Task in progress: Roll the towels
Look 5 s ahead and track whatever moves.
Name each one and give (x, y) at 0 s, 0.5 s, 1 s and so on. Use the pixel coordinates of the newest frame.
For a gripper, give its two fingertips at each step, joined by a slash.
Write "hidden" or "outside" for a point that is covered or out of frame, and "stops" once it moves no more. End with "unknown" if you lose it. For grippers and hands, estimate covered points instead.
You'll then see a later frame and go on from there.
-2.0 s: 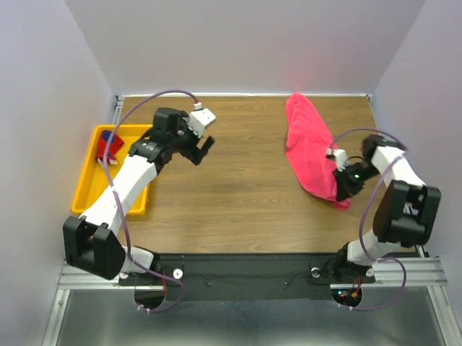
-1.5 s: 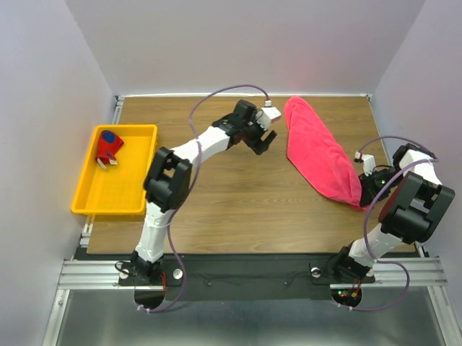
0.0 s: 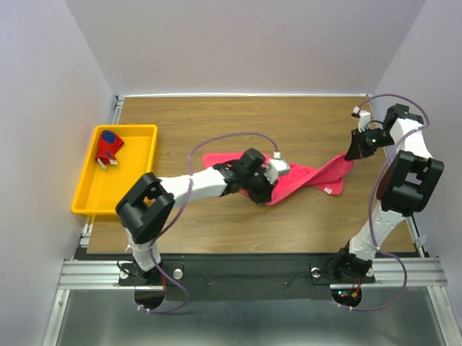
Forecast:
pink towel: (279, 176) (278, 187) (278, 187) (278, 186) (280, 183) (279, 187) (278, 194) (278, 194) (274, 188) (268, 179) (264, 180)
robot's left gripper: (269, 198)/(270, 200) (230, 154)/(238, 169) (255, 200)/(253, 217) (261, 210)/(261, 210) (252, 169)/(252, 169) (244, 190)/(244, 190) (251, 196)/(247, 214) (265, 216)/(261, 228) (264, 214)/(264, 214) (239, 144)/(241, 151) (245, 169)/(244, 177)
robot's right gripper: (346, 159)/(346, 159) (358, 172)/(358, 172) (358, 172)/(358, 172) (358, 171)/(358, 171) (357, 171)/(357, 171) (355, 174)/(355, 174) (354, 176)/(354, 176) (354, 176)/(354, 176) (352, 180)/(352, 180) (341, 182)/(341, 182) (337, 179)/(337, 179)

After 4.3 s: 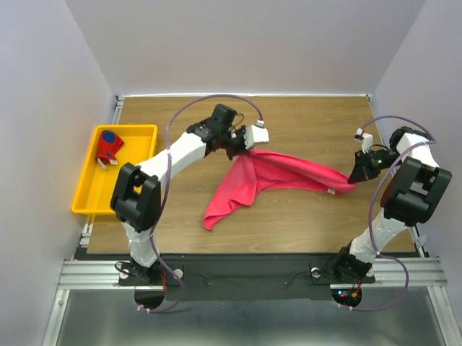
pink towel: (269, 179) (265, 179) (264, 180) (264, 180) (265, 180) (266, 180) (267, 179) (268, 179) (268, 179) (271, 179) (276, 166)
robot's left gripper: (249, 153)/(249, 153) (232, 156)/(234, 164) (253, 187)/(251, 193) (255, 188)/(252, 196) (254, 192)/(254, 192) (253, 184)/(253, 184) (248, 166)/(248, 175) (255, 188)/(252, 197) (258, 189)/(257, 191) (256, 184)/(256, 184) (206, 118)/(206, 118)
robot's right gripper: (348, 182)/(348, 182) (337, 180)/(337, 180) (337, 178)/(337, 178) (337, 178)/(337, 178) (337, 177)/(337, 177) (337, 177)/(337, 177) (341, 166)/(341, 166) (339, 170)/(339, 170) (339, 171)/(339, 171) (340, 170)/(340, 170) (350, 150)/(350, 150)

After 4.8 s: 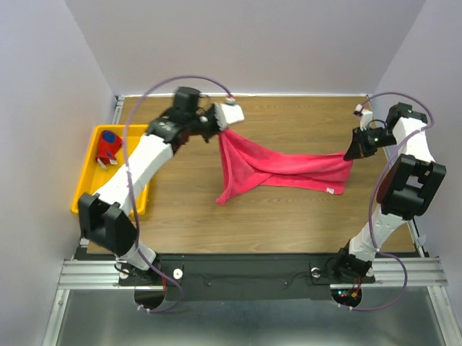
pink towel: (276, 167) (276, 165) (276, 163) (279, 167) (274, 182) (267, 178) (264, 174) (262, 179) (261, 185) stops
robot's left gripper: (228, 128)/(228, 128) (205, 148)/(205, 148) (202, 138)/(202, 138) (188, 147)/(188, 147) (195, 152)/(195, 152) (194, 134)/(194, 134) (193, 144)/(193, 144) (186, 178)/(186, 181) (181, 176)/(182, 192) (182, 180)/(186, 193) (182, 175)/(187, 189)
robot's right gripper: (345, 158)/(345, 158) (344, 165)/(344, 165) (350, 144)/(350, 144) (378, 145)/(378, 145) (351, 158)/(351, 158) (341, 145)/(341, 145) (338, 158)/(338, 158) (337, 180)/(341, 177) (339, 182)/(345, 176) (338, 168)/(345, 163) (332, 171)/(337, 167)

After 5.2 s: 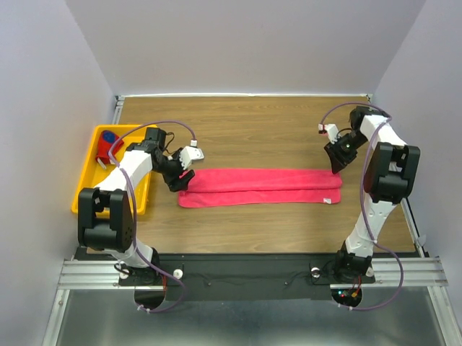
pink towel: (260, 187) (260, 187) (260, 187) (260, 187) (260, 187) (260, 185) (259, 175) (257, 170) (256, 174) (256, 178) (255, 180)
robot's left gripper: (182, 175)/(187, 189) (183, 172)/(189, 187) (182, 179)/(190, 194) (179, 181)/(188, 190) (180, 188)/(188, 198) (182, 193)/(182, 193) (175, 147)/(175, 147) (178, 149)/(178, 149) (173, 168)/(173, 168) (172, 178)/(172, 178) (173, 173)/(173, 173)
robot's right gripper: (333, 173)/(337, 169) (334, 172)/(334, 172) (334, 172)/(334, 172) (333, 172)/(333, 172) (334, 172)/(334, 172) (334, 172)/(334, 172) (347, 135)/(347, 135) (340, 144)/(340, 144) (339, 159)/(339, 159) (338, 175)/(338, 175) (338, 171)/(338, 171)

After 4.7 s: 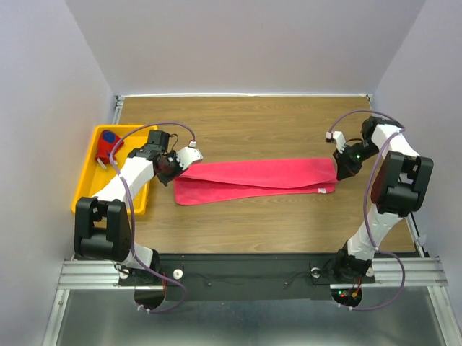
robot's left gripper: (172, 178)/(172, 178) (172, 168)/(172, 168) (172, 179)/(172, 179) (174, 184)/(174, 184) (180, 193)/(180, 193) (178, 197)/(178, 197) (178, 197)/(178, 197) (179, 197)/(181, 207) (180, 196)/(181, 208) (180, 195)/(181, 213) (182, 196)/(181, 214)
robot's right gripper: (338, 179)/(338, 179) (338, 170)/(338, 170) (334, 186)/(334, 186) (331, 190)/(331, 190) (331, 193)/(331, 193) (332, 193)/(332, 193) (333, 193)/(333, 193) (333, 192)/(334, 191) (334, 192)/(337, 187) (331, 199)/(335, 191) (332, 193)/(338, 183)

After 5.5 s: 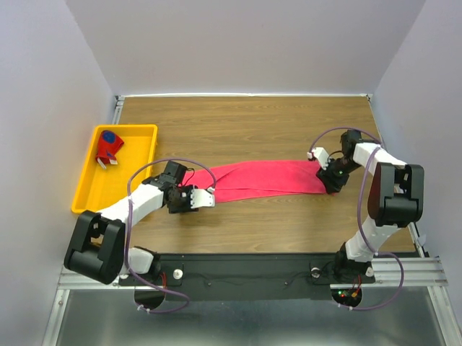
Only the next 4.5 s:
pink towel: (255, 181) (256, 182) (259, 171) (263, 160) (262, 174) (261, 185) stops
robot's left gripper: (183, 200)/(182, 209) (177, 201)/(177, 201) (175, 182)/(175, 182) (181, 141)/(181, 141) (180, 182)/(180, 182) (179, 195)/(179, 206) (194, 177)/(196, 186) (238, 186)/(239, 192) (232, 182)/(234, 191) (228, 180)/(230, 188)
robot's right gripper: (327, 193)/(331, 186) (336, 187)/(336, 187) (343, 179)/(343, 179) (347, 133)/(347, 133) (338, 179)/(338, 179) (341, 199)/(344, 191) (335, 171)/(338, 167) (304, 188)/(305, 186) (296, 198)/(299, 194) (295, 197)/(298, 193)

